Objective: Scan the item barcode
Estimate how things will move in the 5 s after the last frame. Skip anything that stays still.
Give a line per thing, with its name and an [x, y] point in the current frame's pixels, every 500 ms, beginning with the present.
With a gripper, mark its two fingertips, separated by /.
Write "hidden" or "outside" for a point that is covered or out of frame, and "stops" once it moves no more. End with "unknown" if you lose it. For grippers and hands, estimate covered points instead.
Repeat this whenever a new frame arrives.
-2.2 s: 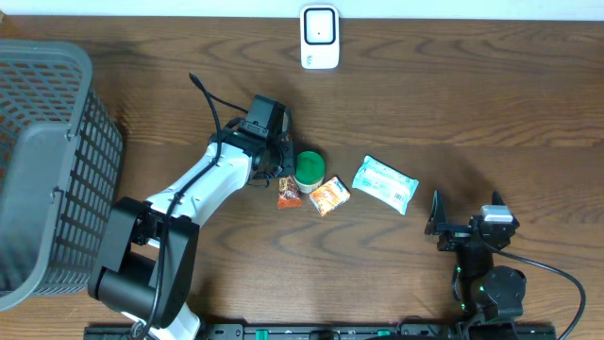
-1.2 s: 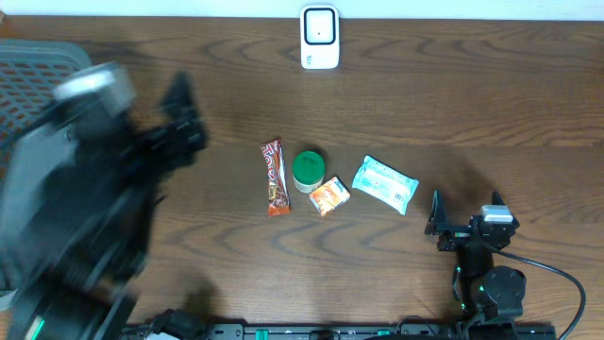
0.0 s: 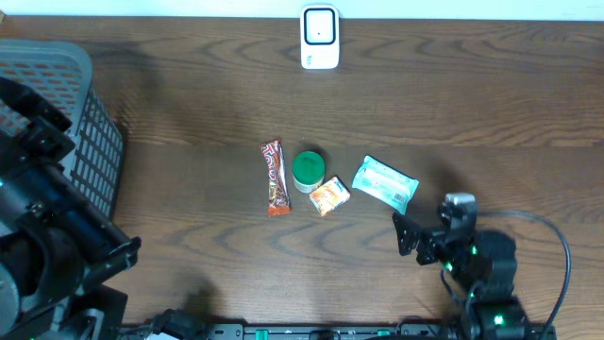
light teal wipes pack: [385, 184] [385, 184] [385, 184] [385, 181] [387, 178] [388, 177] [383, 177] [374, 178] [370, 178] stops
robot's right gripper: [396, 215]/[435, 208] [390, 191]/[414, 188] [368, 205]/[368, 205] [363, 186]/[365, 186] [365, 159]/[365, 159] [431, 164]/[431, 164] [421, 174]/[421, 174] [387, 207]/[387, 207] [370, 198]/[408, 209] [365, 175]/[401, 180] [358, 161]/[388, 165]

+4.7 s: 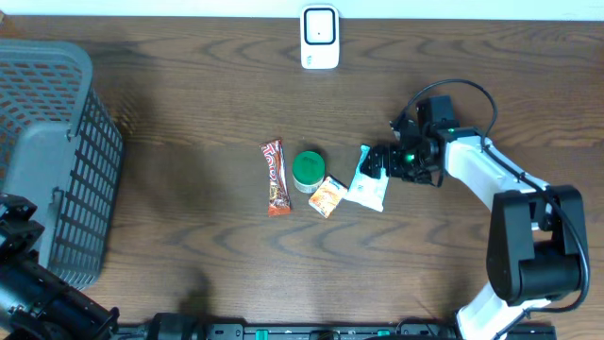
light teal wipes pack: [369, 178] [365, 178] [371, 184] [376, 191] [388, 168] [388, 86] [361, 52] [328, 33] [313, 31] [308, 43] [310, 45]
robot's right gripper: [362, 169]/[396, 173] [368, 165]/[373, 166] [370, 181]/[370, 181] [382, 173]/[382, 173] [401, 150]/[401, 150] [403, 62]/[403, 62] [364, 14]/[364, 14] [318, 16]/[318, 16] [300, 23]/[300, 23] [292, 40]/[292, 40] [312, 26]/[312, 26]

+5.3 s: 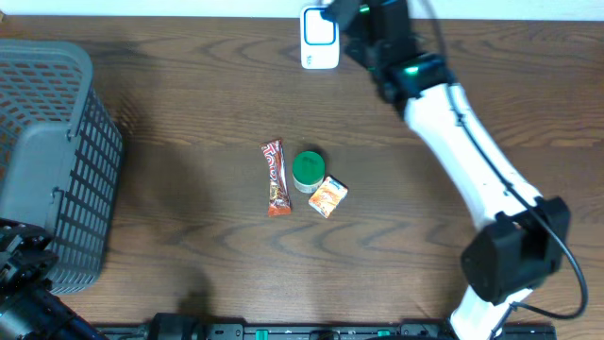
light teal wipes pack: hidden [528, 96] [569, 174] [591, 213] stops
white jar with green lid: [309, 172] [309, 172] [309, 172] [309, 172] [309, 172] [309, 172] [309, 172] [313, 168] [319, 164] [325, 162] [325, 162]
robot's left gripper: outside outside outside outside/[5, 211] outside/[5, 211] outside/[2, 210] outside/[14, 227] outside/[4, 278] stops
robot's right gripper: [377, 18]/[377, 18] [545, 74]/[546, 74] [591, 158]/[591, 158] outside [585, 100]/outside [409, 107]/[439, 123] [299, 160]/[339, 140] [296, 177]/[330, 152] [298, 185]/[330, 157] [294, 168]/[327, 140] [305, 157]/[340, 130]

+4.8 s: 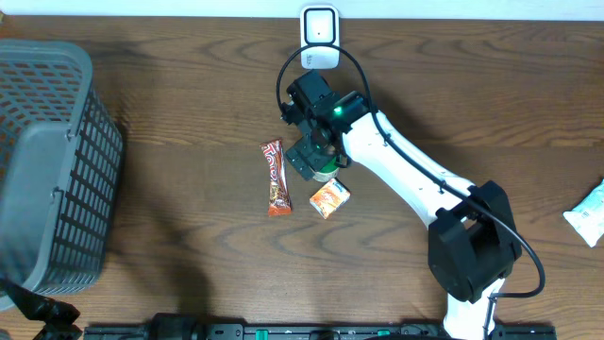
white jar with green lid: [325, 162] [325, 162] [326, 162] [327, 163] [333, 166] [341, 169] [338, 133] [333, 86] hidden hidden hidden
robot's left gripper: outside/[6, 280] outside/[6, 280] outside/[6, 280] outside/[6, 280] outside/[6, 280] outside/[10, 304] outside/[18, 299] stops
robot's right gripper: [300, 164]/[333, 135] [308, 163]/[343, 141] [307, 171]/[344, 153] [310, 168]/[337, 156] [316, 166]/[341, 157] [319, 176]/[347, 173] [325, 169]/[352, 167] [313, 72]/[341, 67] outside outside outside

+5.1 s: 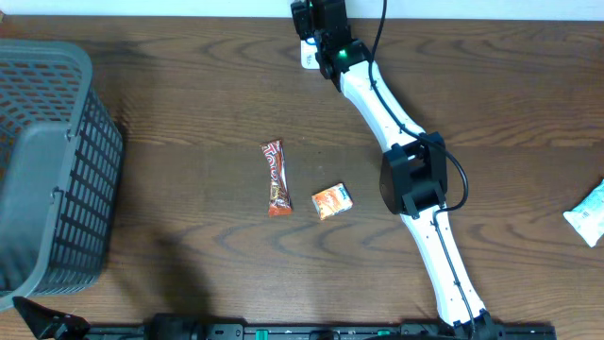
white jar with green lid: hidden hidden hidden [537, 111] [561, 151] [579, 171] [584, 176] stops
small orange packet: [332, 201] [332, 201] [332, 201] [332, 201] [332, 201] [332, 201] [332, 201] [332, 201] [332, 201] [332, 189] [332, 177]
robot's right gripper: outside [316, 36]/[343, 27] [452, 53]/[486, 61] [530, 102]/[556, 121] [558, 152]/[579, 173] outside [394, 65]/[440, 68] [320, 188]/[360, 166] [311, 217]/[347, 193] [311, 221]/[347, 199] [316, 211]/[341, 198]

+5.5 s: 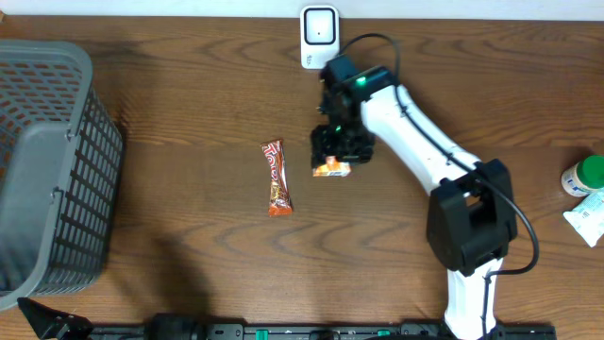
small orange packet: [331, 164] [348, 177] [340, 159] hidden hidden [316, 15] hidden hidden [516, 132] [530, 142] [545, 151]
robot's right gripper: [313, 165]/[341, 165] [331, 177]/[358, 184] [323, 156]/[348, 162] [333, 3]/[364, 5] outside [303, 18]/[325, 17] [326, 26]/[350, 23] [510, 35]/[540, 45] [516, 129]/[535, 141] [542, 97]/[577, 127] [349, 85]/[396, 86]

